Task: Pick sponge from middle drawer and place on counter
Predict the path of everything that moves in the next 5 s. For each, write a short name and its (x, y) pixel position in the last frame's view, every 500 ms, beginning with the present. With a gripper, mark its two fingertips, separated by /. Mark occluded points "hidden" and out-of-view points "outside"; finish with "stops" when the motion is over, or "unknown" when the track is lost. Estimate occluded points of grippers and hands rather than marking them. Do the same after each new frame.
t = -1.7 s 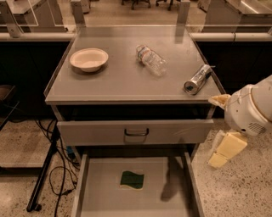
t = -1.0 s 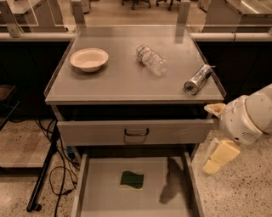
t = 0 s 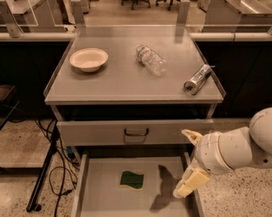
robot gripper: (182, 131)/(176, 196) (181, 136)/(173, 201) (174, 143)/(166, 205) (167, 151)/(158, 206) (166, 152)/(156, 205) (156, 156)/(147, 206) (150, 159)/(141, 205) (146, 159)/(136, 202) (144, 160)/(133, 200) (143, 161)/(131, 199) (140, 164)/(130, 195)

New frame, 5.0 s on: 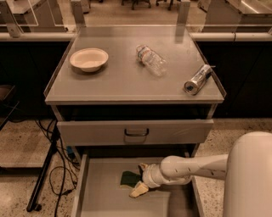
green and yellow sponge: (132, 180) (132, 179) (132, 178) (132, 178) (132, 180) (131, 183) (137, 171) (142, 157) (142, 150) (142, 140) (144, 132)
robot gripper: (140, 164)/(130, 195) (138, 167)/(131, 191) (136, 170)/(131, 187) (136, 170)/(131, 187) (136, 171)/(130, 189) (136, 173)/(130, 193) (141, 162)/(136, 182) (146, 149)/(142, 169) (146, 140)/(143, 161) (145, 128)/(144, 151) (146, 119)/(146, 144)

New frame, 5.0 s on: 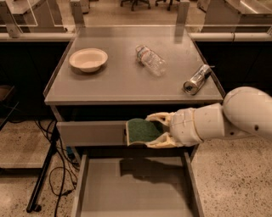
green and yellow sponge: (144, 132) (144, 124) (141, 121) (139, 121) (142, 111) (145, 100) (146, 99) (156, 94) (156, 90) (152, 87) (146, 89)
robot gripper: (146, 119)/(146, 144) (147, 109)/(146, 136) (143, 105)/(145, 134) (139, 105)/(143, 134) (143, 94)/(147, 121) (147, 84)/(152, 108) (148, 86)/(155, 107) (157, 80)/(165, 103) (158, 75)/(165, 100) (153, 72)/(160, 97) (149, 74)/(153, 101)

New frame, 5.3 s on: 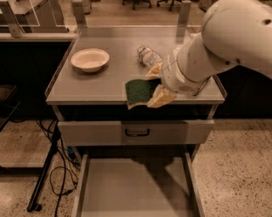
green and yellow sponge: (143, 93) (136, 86) (131, 70) (131, 66) (131, 63) (131, 61) (131, 64) (132, 69) (132, 73) (131, 77) (132, 81)
robot gripper: (146, 78)/(148, 106) (139, 71)/(142, 97) (136, 55)/(139, 78) (135, 52)/(138, 75) (135, 49)/(137, 72) (134, 48)/(137, 70) (134, 51)/(138, 73) (135, 56)/(138, 78) (135, 60)/(137, 82) (134, 65)/(137, 86) (136, 60)/(140, 91)

